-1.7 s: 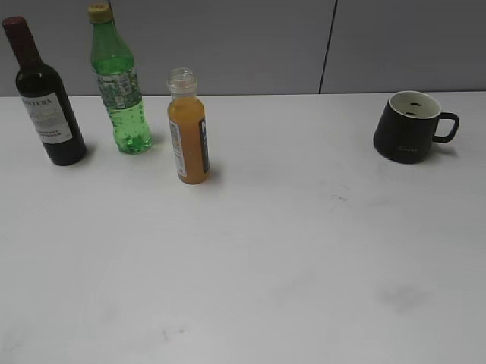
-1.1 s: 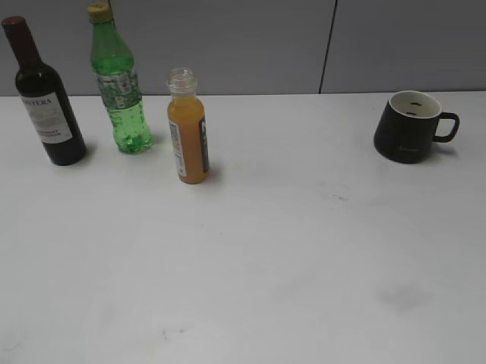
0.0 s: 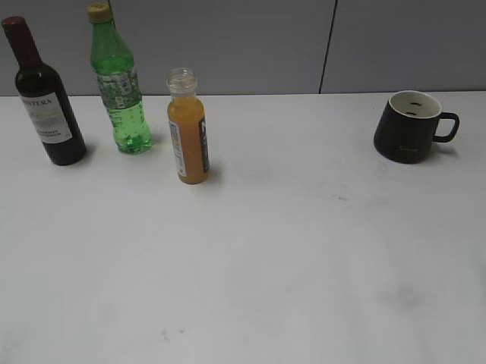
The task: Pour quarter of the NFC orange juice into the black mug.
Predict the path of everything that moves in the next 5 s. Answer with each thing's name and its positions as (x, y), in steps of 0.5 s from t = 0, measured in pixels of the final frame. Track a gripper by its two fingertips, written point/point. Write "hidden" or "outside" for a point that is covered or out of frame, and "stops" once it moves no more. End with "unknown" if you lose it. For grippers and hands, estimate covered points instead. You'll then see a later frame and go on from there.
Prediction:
black mug: (412, 127) (412, 127) (412, 127) (412, 127) (412, 127) (412, 127) (410, 124) (410, 122) (409, 124) (408, 129) (420, 113)
robot's right gripper: outside (483, 124)/outside (484, 135)/outside (473, 141)/outside (471, 130)/outside (464, 122)/outside (461, 114)/outside (458, 111)/outside (464, 110)/(466, 110) (461, 119)/(463, 119) (478, 100)/(480, 100)

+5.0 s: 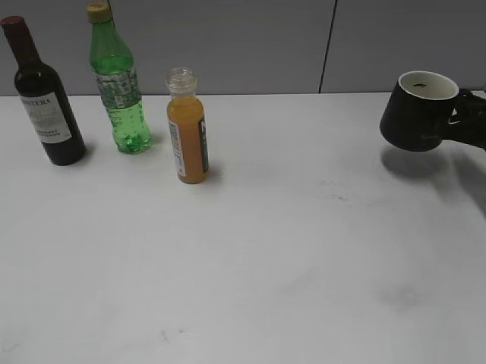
black mug: (421, 111) (360, 136) (300, 161) (257, 187) (214, 213) (211, 229) (213, 233) (215, 237) (210, 239) stops
robot's right gripper: (478, 99)/(481, 99) (436, 102)/(439, 102) (352, 128)/(355, 127) (292, 145)/(295, 145) (254, 170)/(256, 169) (251, 181)/(253, 180) (251, 182)/(254, 181) (247, 198)/(265, 188) (246, 209)/(277, 192) (255, 219)/(292, 198) (284, 200)/(325, 178)

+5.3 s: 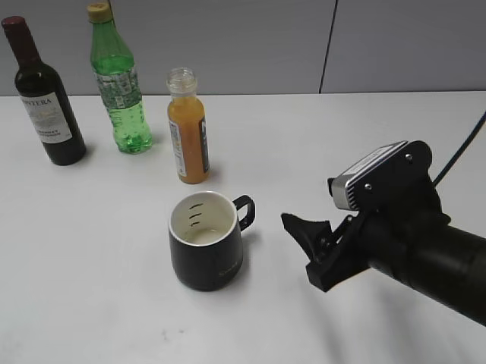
robot's right gripper: (292, 201)/(334, 177) (329, 315)/(364, 279) outside/(441, 322) (476, 332)/outside outside outside stops

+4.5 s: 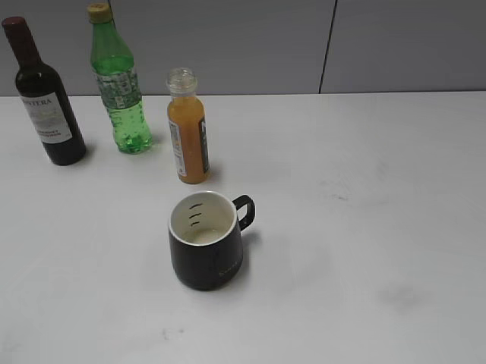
robot's left gripper: outside outside outside outside (82, 93)/(125, 106) (137, 118)/(168, 139) (172, 121)/(199, 144) (194, 127)/(220, 149) (200, 128)/(223, 146) (208, 127)/(226, 141) (206, 125)/(224, 142)

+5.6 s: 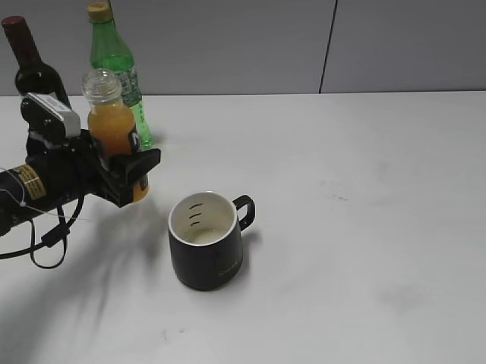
NFC orange juice bottle: (115, 137) (115, 139) (128, 140) (133, 146) (137, 154) (141, 151) (145, 149) (150, 149) (156, 153) (161, 155) (161, 157)
robot's left gripper: (136, 132)/(158, 151) (134, 134)/(156, 155) (142, 132)/(162, 160) (143, 130)/(160, 161) (145, 129)/(158, 162) (149, 121)/(160, 154) (153, 119)/(164, 151) (156, 120)/(166, 152) (166, 121)/(173, 153) (164, 119)/(170, 150) (165, 119)/(169, 149)

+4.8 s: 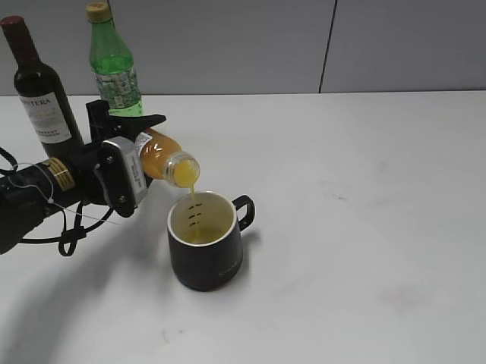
NFC orange juice bottle: (161, 156) (161, 158) (161, 158) (161, 158) (160, 158) (160, 158) (160, 158) (160, 158) (160, 157) (159, 150) (148, 137)

